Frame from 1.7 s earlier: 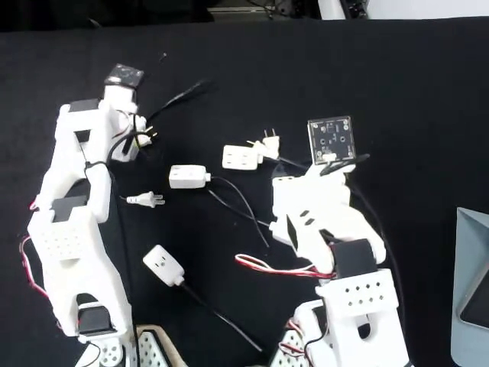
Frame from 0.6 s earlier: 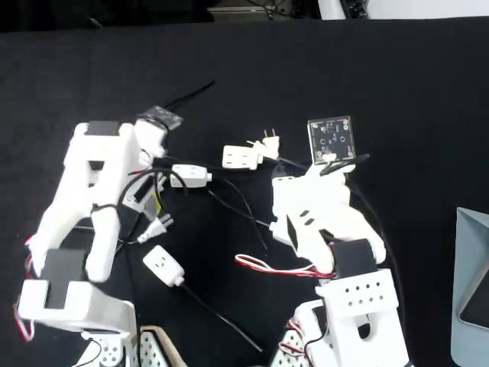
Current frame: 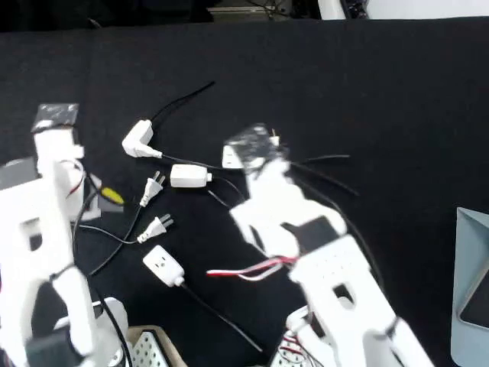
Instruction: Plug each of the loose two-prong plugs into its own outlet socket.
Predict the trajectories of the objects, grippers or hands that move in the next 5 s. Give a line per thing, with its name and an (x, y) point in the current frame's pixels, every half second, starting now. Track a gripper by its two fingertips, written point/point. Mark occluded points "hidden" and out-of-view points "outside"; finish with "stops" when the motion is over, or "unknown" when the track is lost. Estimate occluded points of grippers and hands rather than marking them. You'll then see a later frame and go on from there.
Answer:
left gripper: (123, 203)/(122, 211) (108, 215)/(109, 224) (94, 228)/(95, 237) (91, 231)/(93, 240) stops
right gripper: (236, 200)/(245, 187) (203, 217)/(200, 203) (169, 233)/(156, 219) (160, 231)/(151, 222) (170, 223)/(161, 213) (217, 225)/(209, 215) (225, 232)/(217, 222) (224, 228)/(216, 218) (223, 223)/(215, 214) (221, 219)/(213, 210) (218, 216)/(211, 207)

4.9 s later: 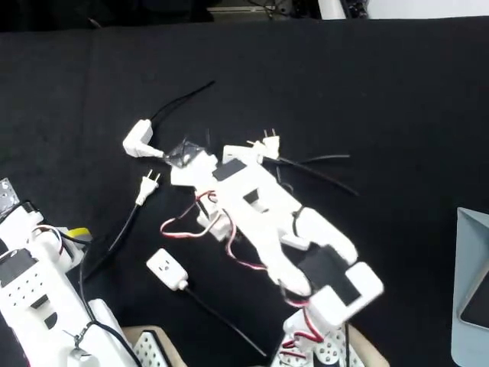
white two-prong plug with thin cord: hidden hidden hidden hidden (189, 200) (187, 201) (187, 204) (189, 209) (204, 201) (225, 185) (228, 184)
left gripper: (91, 231)/(93, 239) (91, 231)/(93, 240) (91, 232)/(94, 240) (92, 232)/(94, 240) (99, 216)/(102, 224) (130, 182)/(134, 190) (159, 172)/(162, 178) (178, 180)/(180, 186) (182, 203)/(182, 210) (173, 227)/(171, 237) (181, 217)/(174, 225)
right gripper: (219, 216)/(211, 207) (218, 216)/(210, 207) (217, 216)/(210, 207) (217, 216)/(209, 206) (198, 209)/(200, 200) (184, 208)/(193, 199) (182, 212)/(194, 203) (184, 216)/(195, 206) (198, 208)/(210, 199) (221, 191)/(232, 183) (223, 190)/(234, 182)

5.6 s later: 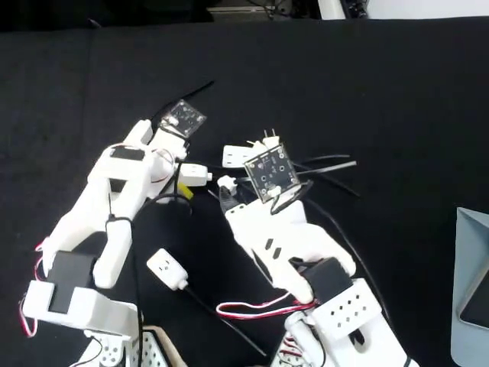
white outlet socket with thin cord: (189, 176) (189, 176) (202, 168) (192, 185) (182, 202) (173, 219) (176, 223) stops
left gripper: (192, 196)/(169, 199) (206, 192)/(180, 193) (202, 183)/(189, 180) (187, 191)/(177, 193) (173, 199)/(165, 205) (159, 206)/(153, 218) (173, 226)/(165, 235) (183, 239)/(174, 247) (185, 228)/(173, 235) (193, 230)/(174, 228) (194, 224)/(177, 224)

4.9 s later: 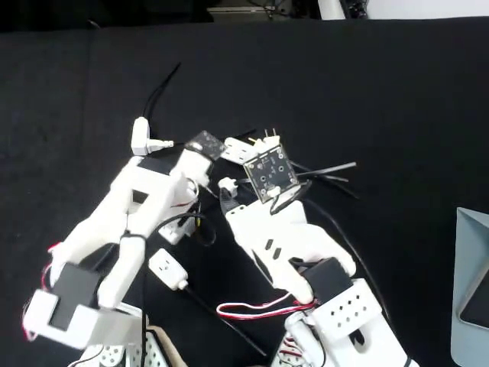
white two-prong plug with thin cord: (228, 184) (224, 187) (221, 190) (197, 206) hidden hidden hidden hidden hidden hidden hidden
left gripper: (196, 226)/(178, 225) (185, 216)/(172, 219) (173, 206)/(167, 213) (133, 203)/(132, 212) (122, 213)/(124, 222) (124, 216)/(126, 226) stops
right gripper: (223, 190)/(234, 182) (220, 193)/(230, 185) (216, 196)/(227, 188) (194, 213)/(203, 203) (170, 221)/(177, 211) (169, 222)/(175, 211) (171, 223)/(177, 212) (173, 225)/(179, 214) (175, 227)/(181, 216) (175, 227)/(181, 216) (173, 223)/(179, 213)

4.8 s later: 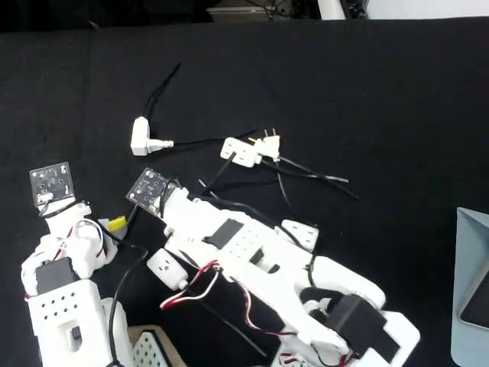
white two-prong plug with thick cord: hidden hidden (148, 188) (148, 188) (148, 188) (148, 188) (148, 188) (148, 188) hidden hidden (164, 193)
left gripper: (125, 219)/(127, 228) (125, 219)/(127, 228) (125, 219)/(127, 228) (125, 219)/(127, 228) (125, 219)/(127, 228) (120, 218)/(123, 228) (113, 218)/(117, 228) (100, 216)/(104, 226) (97, 215)/(102, 225) (100, 214)/(105, 224) (113, 212)/(117, 222)
right gripper: (174, 226)/(180, 216) (160, 190)/(167, 179) (149, 148)/(156, 138) (153, 138)/(163, 126) (183, 167)/(195, 150) (204, 194)/(216, 175) (204, 208)/(215, 188) (152, 192)/(164, 175) (141, 191)/(157, 181) (142, 190)/(156, 190) (158, 189)/(170, 192)

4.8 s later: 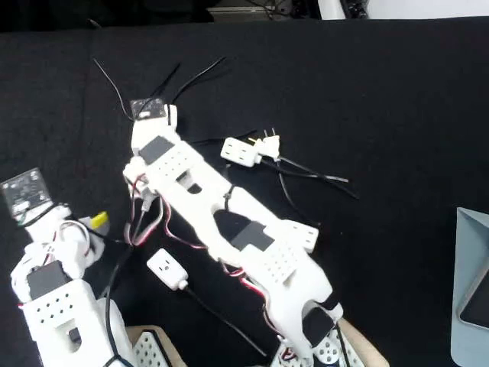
white two-prong plug with thick cord: (150, 194) (185, 190) (217, 195) (235, 212) hidden hidden (242, 214) hidden hidden hidden (232, 209)
left gripper: (105, 213)/(109, 223) (125, 209)/(129, 220) (142, 209)/(144, 220) (152, 219)/(153, 229) stops
right gripper: (144, 191)/(156, 193) (179, 187)/(191, 190) (212, 191)/(224, 195) (231, 210)/(242, 214) (239, 219)/(247, 221) (246, 221)/(238, 216) (248, 222)/(236, 215) (244, 218)/(232, 212) (241, 213)/(228, 207) (242, 218)/(225, 206) (244, 226)/(223, 206)

